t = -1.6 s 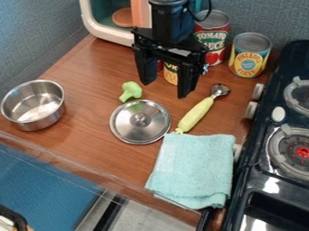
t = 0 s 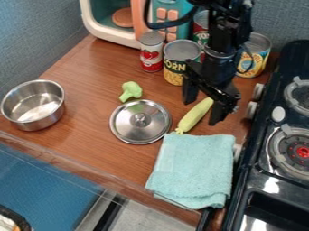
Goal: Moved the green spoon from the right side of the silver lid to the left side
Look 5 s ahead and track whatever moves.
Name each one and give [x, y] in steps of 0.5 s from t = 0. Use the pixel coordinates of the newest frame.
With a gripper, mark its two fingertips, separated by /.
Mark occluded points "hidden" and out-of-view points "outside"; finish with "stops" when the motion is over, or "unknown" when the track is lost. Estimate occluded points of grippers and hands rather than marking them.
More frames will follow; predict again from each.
green-handled spoon: [201, 109] [201, 109] [201, 109] [199, 104] [196, 73] [135, 30] [52, 35] [11, 56] [6, 71] [6, 83] [8, 91]
black robot gripper: [188, 103]/[214, 124] [183, 104]/[207, 124] [182, 107]/[202, 123] [187, 106]/[201, 115] [185, 75]/[201, 81] [125, 32]/[143, 39] [41, 36]/[62, 43] [3, 57]/[13, 65] [0, 71]/[5, 79] [0, 80]/[5, 89] [0, 88]/[7, 97]

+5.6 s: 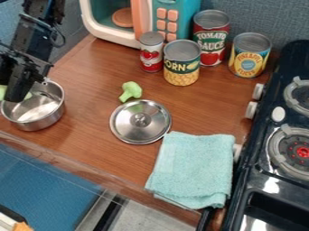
green-handled spoon: [13, 93] [20, 96] [28, 97] [42, 93] [49, 86] [53, 79] [55, 72] [52, 69] [50, 66] [58, 64] [69, 63]
silver pot with wire handle: [33, 105] [33, 105] [40, 103] [57, 98] [71, 91] [82, 84] [80, 79] [78, 71] [75, 64] [76, 62] [77, 60]
black robot gripper: [1, 92]/[13, 101] [9, 95]/[21, 104] [19, 96]/[32, 105] [33, 91]/[46, 101] [39, 85]/[52, 93] [42, 78]/[54, 86] [44, 70]/[57, 78] [40, 67]/[54, 75] [38, 64]/[51, 72] [45, 63]/[60, 70] [56, 62]/[70, 69]

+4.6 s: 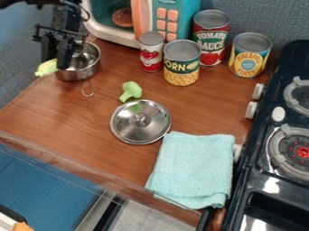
green-handled spoon: [61, 64] [70, 63] [76, 62] [81, 60] [83, 58] [81, 48] [85, 50] [93, 68] [87, 79] [89, 86] [90, 91]
silver pot with wire handle: [77, 62] [77, 60] [81, 59] [85, 58] [88, 58] [90, 59] stops
black robot gripper: [48, 62]/[63, 69] [58, 62]/[72, 69] [64, 60]/[78, 68] [69, 59]/[83, 66] [72, 58]/[86, 65] [70, 47]/[84, 54] [73, 49]/[88, 56] [81, 68]/[96, 75] [76, 78]/[90, 84] [78, 86]/[91, 92] [78, 92]/[91, 99]

